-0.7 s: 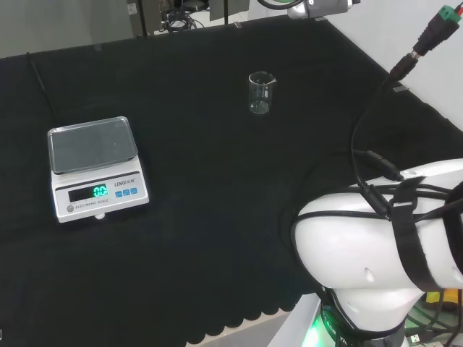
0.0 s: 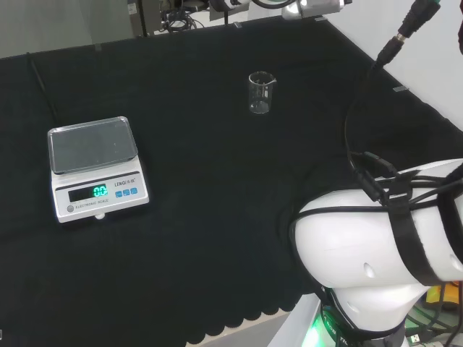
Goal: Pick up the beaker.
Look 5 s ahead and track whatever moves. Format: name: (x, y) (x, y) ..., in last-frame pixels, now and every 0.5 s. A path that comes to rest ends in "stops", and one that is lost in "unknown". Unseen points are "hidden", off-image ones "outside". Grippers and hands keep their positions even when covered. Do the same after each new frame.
robot's hand: outside outside outside (241, 0) (261, 29) (264, 52) (257, 59) (256, 69) (259, 77) (258, 83) (258, 93)

